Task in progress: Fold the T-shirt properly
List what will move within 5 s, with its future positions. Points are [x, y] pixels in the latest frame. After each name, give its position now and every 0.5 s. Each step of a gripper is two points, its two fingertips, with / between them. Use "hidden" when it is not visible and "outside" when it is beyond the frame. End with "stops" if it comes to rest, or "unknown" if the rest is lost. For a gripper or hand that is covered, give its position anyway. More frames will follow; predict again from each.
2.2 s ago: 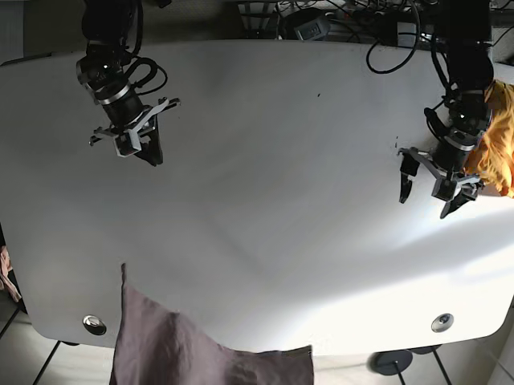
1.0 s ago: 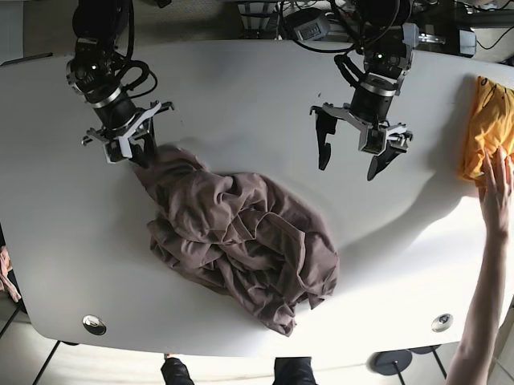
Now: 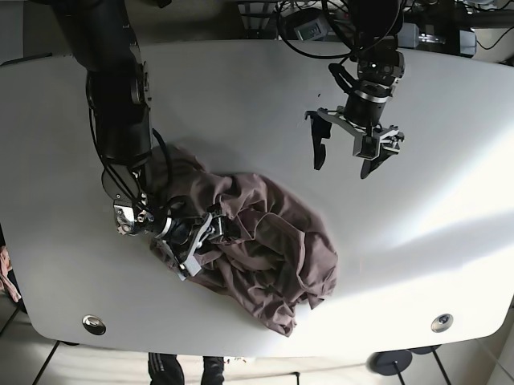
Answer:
mauve-brown T-shirt: [243, 233] [243, 232] [243, 230] [243, 227] [244, 227] [245, 230] [229, 265] [204, 297] [192, 300] [188, 282] [187, 283]
robot's left gripper: [363, 173]/[322, 165] [363, 173]/[322, 164] [364, 172]/[323, 164] [361, 168]/[321, 160] [361, 168]/[321, 160] [362, 170]/[321, 162] [336, 181]/[295, 168] [341, 182]/[299, 173] [387, 233]/[344, 227] [361, 249]/[324, 243] [321, 250]/[288, 247]
robot's right gripper: [235, 236]/[210, 246] [225, 221]/[221, 223] [228, 182]/[227, 182] [245, 190]/[211, 208] [251, 186]/[226, 200] [239, 188]/[238, 189] [201, 304]/[199, 306] outside outside outside outside

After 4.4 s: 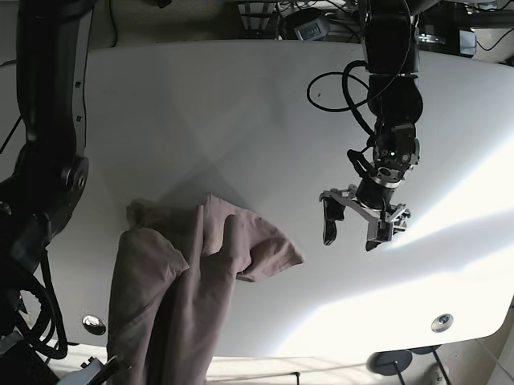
mauve-brown T-shirt: [188, 282] [187, 283] [187, 283] [194, 282] [218, 296] [271, 328] [321, 287] [318, 188] [310, 165] stops
robot's left gripper: [374, 250]/[336, 244] [333, 256]/[299, 253] [290, 252]/[257, 251] [284, 245]/[283, 245] [360, 278]/[359, 279] outside [510, 315]/[509, 315] [500, 176]/[499, 176] [495, 128]/[494, 128] outside/[489, 130] [507, 203]/[479, 207]
robot's right gripper: outside outside outside outside outside outside [156, 338]/[154, 339] [152, 186]/[150, 186] [162, 131]/[160, 132] [174, 118]/[159, 120] [156, 136]/[139, 139]

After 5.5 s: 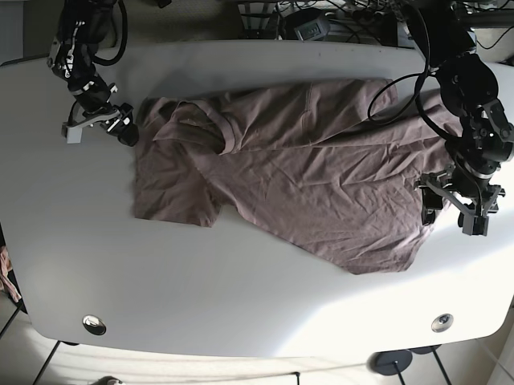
mauve-brown T-shirt: [310, 164] [310, 164] [310, 164] [310, 164] [310, 164] [308, 160] [309, 156] [310, 154] [310, 154] [308, 155] [289, 242]
robot's left gripper: [462, 227]/[431, 225] [466, 237]/[435, 237] [445, 261]/[421, 270] [443, 256]/[419, 263] [444, 227]/[420, 232] [405, 204]/[403, 204] [427, 172]/[417, 170] [454, 211]/[435, 212] [417, 226]/[397, 228] [404, 234]/[403, 234] [420, 339]/[419, 339]
robot's right gripper: [130, 146]/[119, 137] [149, 149]/[137, 140] [154, 149]/[154, 148] [153, 151]/[152, 151] [154, 158]/[153, 158] [153, 158]/[153, 157] [153, 158]/[152, 157] [153, 161]/[152, 160] [153, 163]/[152, 162] [148, 169]/[147, 169] [97, 297]/[96, 297]

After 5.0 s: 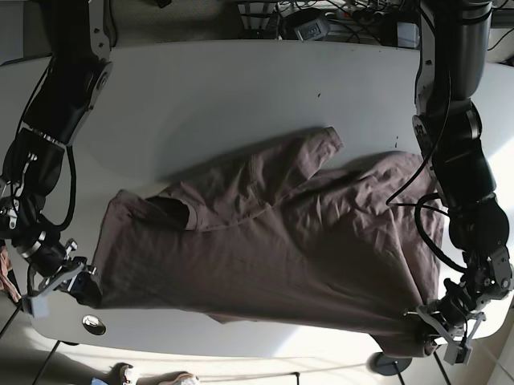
mauve-brown T-shirt: [289, 242] [367, 260] [411, 266] [407, 260] [406, 260] [388, 250] [337, 234] [302, 206] [278, 170] [263, 148] [263, 148]
robot's left gripper: [420, 339]/[419, 339] outside [512, 275]/[512, 275] outside/[503, 209] [444, 250]/[420, 258] [433, 241]/[407, 247] [321, 218]/[319, 217] [238, 101]/[236, 99] [289, 152]/[273, 138] [305, 189]/[285, 174] [401, 213]/[378, 208]
robot's right gripper: [97, 297]/[96, 297] outside [191, 275]/[161, 276] [225, 244]/[196, 248] [226, 239]/[197, 244] [214, 236]/[186, 239] [179, 235]/[151, 235] [170, 221]/[141, 222] [148, 204]/[123, 199] [149, 192]/[125, 185] [166, 194]/[163, 194]

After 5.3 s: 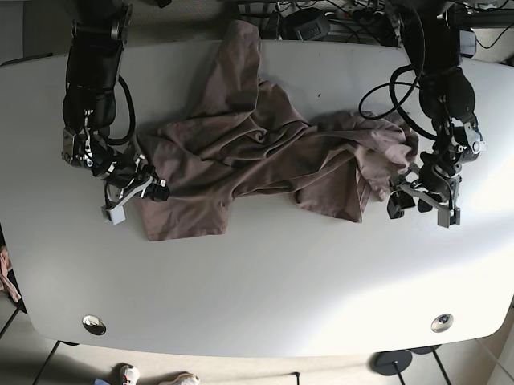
mauve-brown T-shirt: [263, 148] [263, 148] [257, 165] [250, 203] [253, 238] [256, 254] [260, 192] [261, 177] stops
robot's left gripper: [423, 211]/[397, 216] [373, 214]/[347, 214] [351, 208]/[351, 207] [405, 307]/[405, 306] outside [468, 295]/[467, 295] [458, 177]/[458, 177] [461, 167]/[460, 167] [460, 168]/[459, 168] [460, 168]/[459, 168] [453, 174]/[453, 174]
robot's right gripper: [163, 198]/[161, 198] [163, 200]/[161, 199] [164, 206]/[162, 205] [120, 256]/[117, 256] [62, 368]/[60, 367] [104, 236]/[101, 236] [130, 142]/[128, 142] [136, 135]/[102, 135] [138, 200]/[106, 194] [157, 206]/[127, 203] [182, 199]/[159, 198]

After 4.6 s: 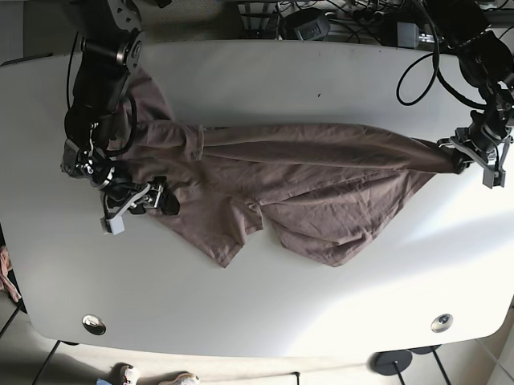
mauve-brown T-shirt: [261, 176] [264, 176] [266, 232] [267, 287] [269, 343] [260, 248] [253, 221] [264, 268] [273, 327] [259, 223] [258, 202]
robot's left gripper: [459, 168]/[459, 168] [453, 174]/[453, 174] [434, 240]/[434, 240] [415, 382]/[415, 382] outside [459, 225]/[459, 225] [417, 235]/[416, 235] outside outside [445, 198]/[444, 198] [458, 134]/[458, 134]
robot's right gripper: [172, 205]/[142, 202] [175, 197]/[165, 196] [126, 211]/[124, 211] [80, 339]/[78, 340] outside [89, 191]/[87, 191] [99, 195]/[97, 195] [88, 349]/[86, 350] [79, 371]/[76, 372] [102, 178]/[100, 179] [102, 109]/[100, 109]

